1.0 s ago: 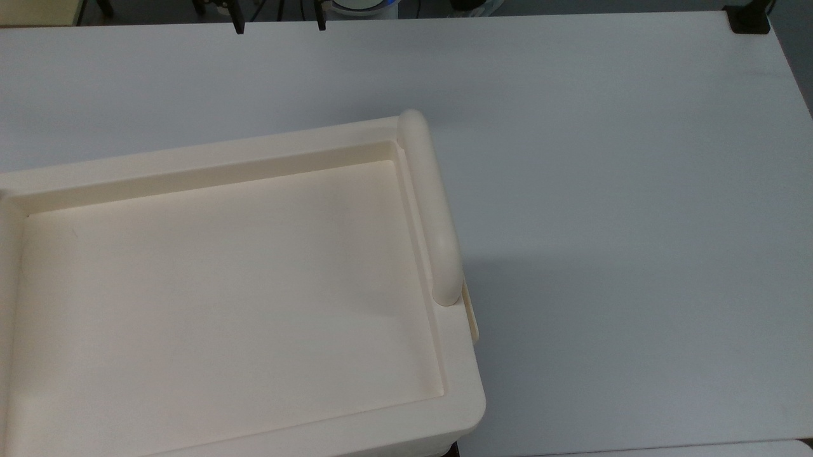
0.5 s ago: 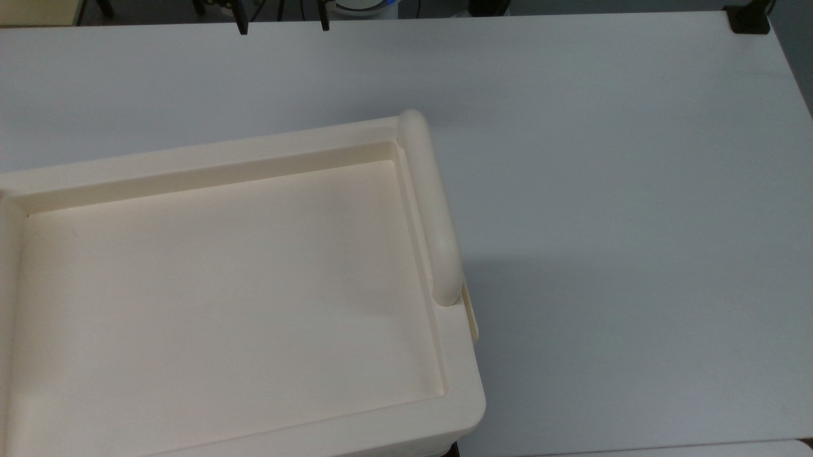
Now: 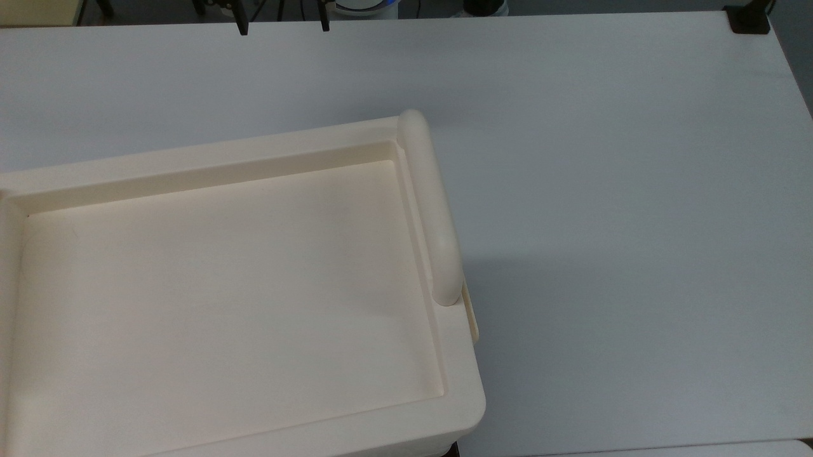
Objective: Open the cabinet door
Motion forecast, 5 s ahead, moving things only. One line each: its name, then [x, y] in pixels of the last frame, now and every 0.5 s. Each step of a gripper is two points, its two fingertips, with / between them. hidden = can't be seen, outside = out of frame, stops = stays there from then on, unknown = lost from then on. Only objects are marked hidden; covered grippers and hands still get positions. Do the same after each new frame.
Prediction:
gripper: [252, 33]/[325, 29] [248, 46]/[323, 39] [275, 111]/[325, 106] [294, 123]/[334, 118] [311, 146]/[348, 141] [312, 165]/[350, 161] [324, 165]/[362, 160] [350, 169]/[363, 167] stops

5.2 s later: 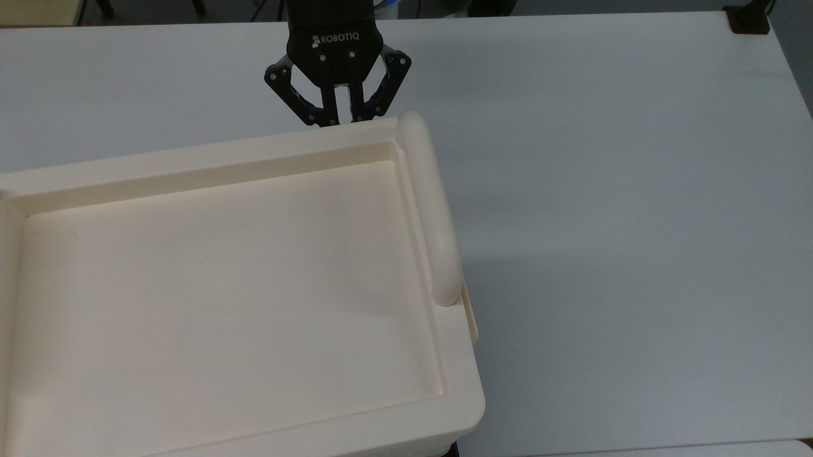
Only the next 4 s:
cream cabinet door: hidden hidden [224, 176] [200, 157] [171, 137] [115, 127] [84, 127] [71, 129] [71, 129]
cream plastic cabinet: [229, 302] [229, 302] [223, 304] [213, 305] [209, 306] stops
gripper: [346, 164]/[359, 162] [341, 151]/[353, 149] [325, 128]/[337, 126] [285, 91]/[297, 89] [181, 69]/[242, 62] [62, 37]/[139, 41] outside/[58, 8] outside outside

